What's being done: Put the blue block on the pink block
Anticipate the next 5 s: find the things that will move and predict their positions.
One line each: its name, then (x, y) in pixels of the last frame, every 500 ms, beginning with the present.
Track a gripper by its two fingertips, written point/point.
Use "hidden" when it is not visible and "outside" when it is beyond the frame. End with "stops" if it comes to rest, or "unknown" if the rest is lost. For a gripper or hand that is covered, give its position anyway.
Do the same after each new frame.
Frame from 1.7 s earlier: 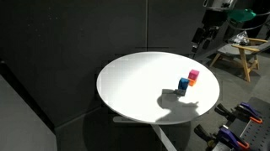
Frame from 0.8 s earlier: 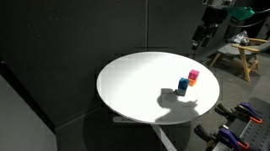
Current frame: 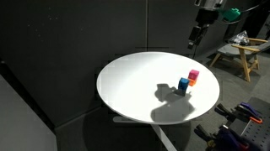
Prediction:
gripper: (197, 45)/(190, 49) (188, 53)/(181, 58) (186, 58)/(179, 63) (187, 61)/(181, 66) (189, 63)/(182, 68) (189, 66)/(182, 72) (188, 70)/(182, 76) (188, 73)/(183, 80) (188, 75)/(183, 81) (188, 75)/(183, 82) (188, 77)/(184, 84)

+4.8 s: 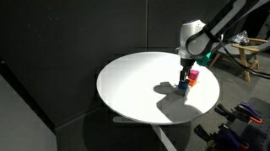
blue block: (184, 84) (183, 83) (183, 82) (182, 80) (183, 72) (184, 64) (185, 59) (188, 56) (193, 54) (195, 55) (194, 58)
gripper: (188, 76)/(184, 83) (188, 78)/(184, 85) (188, 80)/(184, 84) (186, 76)/(183, 80) (187, 68)/(183, 72) (189, 61)/(185, 65) (190, 56)/(185, 60) (192, 54)/(188, 57) (198, 52)/(193, 55) (200, 53)/(195, 56) (199, 55)/(195, 58)

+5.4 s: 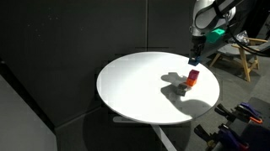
blue block: (194, 60) (196, 64) (197, 66) (197, 68) stops
gripper: (199, 58)/(195, 61) (200, 61)/(196, 65) (201, 63)/(198, 66) (201, 64)/(198, 67) (203, 61)/(197, 67) (203, 59)/(197, 65) (201, 55)/(194, 60) (200, 51)/(193, 55) (204, 49)/(197, 53) (208, 46)/(201, 50) (209, 45)/(201, 49)

